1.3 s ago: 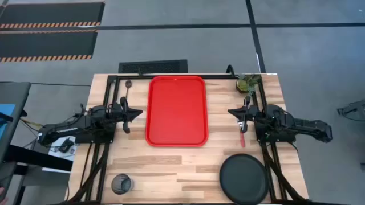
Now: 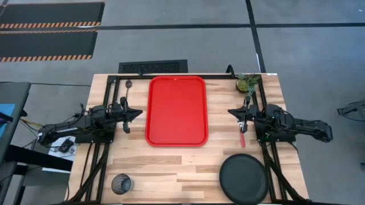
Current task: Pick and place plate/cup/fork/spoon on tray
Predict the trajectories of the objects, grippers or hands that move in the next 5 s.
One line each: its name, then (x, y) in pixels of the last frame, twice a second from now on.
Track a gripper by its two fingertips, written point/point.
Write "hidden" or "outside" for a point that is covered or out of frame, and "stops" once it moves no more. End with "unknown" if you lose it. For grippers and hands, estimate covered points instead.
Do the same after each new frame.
red plastic tray: (177, 111) (177, 111) (177, 111) (177, 111) (177, 111) (177, 111) (176, 111) (174, 113) (167, 116) (169, 110) (164, 108)
robot's left gripper: (143, 112)/(143, 112) (143, 111)/(143, 111) (142, 110)/(142, 110) (148, 113)/(148, 113) (149, 106)/(149, 106) (145, 100)/(149, 102) (145, 100)/(151, 102) (148, 100)/(150, 101) (147, 95)/(149, 96) (154, 83)/(155, 84) (159, 77)/(160, 77)

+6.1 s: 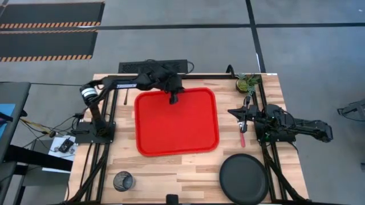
red plastic tray: (176, 122) (177, 125) (182, 126) (176, 124) (169, 125) stops
robot's left gripper: (185, 90)/(185, 91) (188, 95)/(188, 95) (190, 94)/(190, 95) (183, 94)/(183, 94) (179, 97)/(179, 97) (181, 98)/(181, 98) (179, 98)/(179, 99) (180, 99)/(179, 99) (181, 98)/(181, 100) (180, 94)/(180, 97) (161, 103)/(161, 103)

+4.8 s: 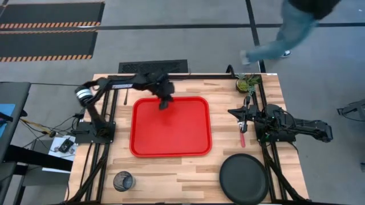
robot's left gripper: (173, 101)/(173, 101) (136, 106)/(136, 106) (127, 109)/(127, 109) (128, 114)/(128, 114) (131, 115)/(131, 115) (132, 116)/(132, 116) (136, 114)/(136, 114) (136, 117)/(136, 117) (136, 121)/(136, 121) (136, 123)/(136, 123) (141, 115)/(141, 115)

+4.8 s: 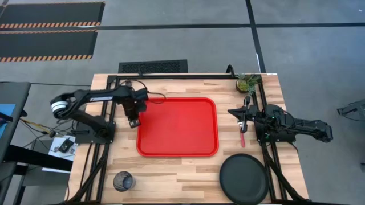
fork with pink handle: (241, 132) (241, 132) (241, 132) (241, 132) (241, 132) (241, 132) (241, 132) (241, 132) (242, 133) (240, 132) (221, 122)
robot's left gripper: (135, 120)/(135, 120) (154, 113)/(154, 113) (165, 124)/(165, 124) (164, 125)/(164, 125) (163, 123)/(163, 123) (162, 124)/(162, 124) (162, 124)/(162, 124) (162, 124)/(162, 124) (162, 125)/(162, 125) (163, 122)/(163, 122) (163, 109)/(164, 111)
robot's right gripper: (228, 111)/(228, 110) (228, 111)/(228, 110) (228, 111)/(228, 110) (228, 110)/(228, 110) (230, 104)/(230, 104) (232, 111)/(233, 111) (237, 118)/(240, 116) (239, 129)/(244, 127) (238, 134)/(243, 133) (238, 131)/(239, 131) (223, 118)/(224, 117)

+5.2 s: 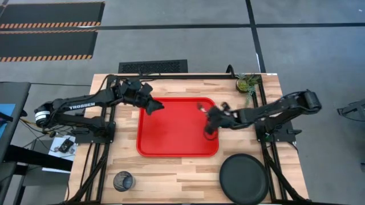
fork with pink handle: (209, 116) (180, 109) (169, 109) (161, 109) (161, 110) (160, 114) (159, 117) (159, 119) (161, 118) (162, 120) (163, 125)
robot's left gripper: (162, 104)/(164, 107) (163, 105)/(165, 111) (163, 105)/(165, 110) (162, 104)/(164, 108) (161, 105)/(161, 105) (160, 108)/(160, 108) (160, 116)/(160, 116) (160, 117)/(160, 117) (160, 113)/(160, 116) (148, 105)/(149, 111) (152, 106)/(152, 112)
robot's right gripper: (206, 115)/(207, 114) (179, 110)/(180, 109) (167, 111)/(168, 110) (159, 112)/(160, 111) (160, 112)/(161, 110) (166, 119)/(169, 110) (162, 127)/(163, 120) (160, 127)/(160, 123) (159, 122)/(159, 121) (162, 126)/(163, 126) (163, 130)/(163, 130)

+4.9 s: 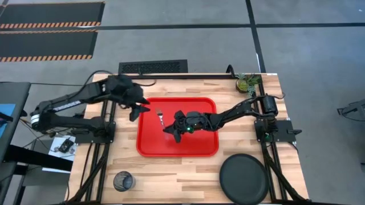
fork with pink handle: (163, 125) (163, 126) (163, 127) (158, 126) (150, 126) (147, 125) (147, 125) (147, 125) (148, 125) (147, 128) (147, 130)
robot's left gripper: (150, 104)/(150, 110) (157, 106)/(155, 115) (159, 110)/(158, 115) (156, 113)/(156, 113) (148, 113)/(148, 113) (147, 112)/(147, 112) (150, 109)/(150, 109) (148, 110)/(148, 110) (148, 110)/(148, 111) (149, 114)/(149, 115) (149, 113)/(148, 116)
robot's right gripper: (163, 130)/(163, 130) (163, 132)/(163, 132) (163, 133)/(163, 133) (163, 133)/(164, 131) (172, 132)/(173, 129) (174, 134)/(174, 133) (173, 134)/(173, 134) stops

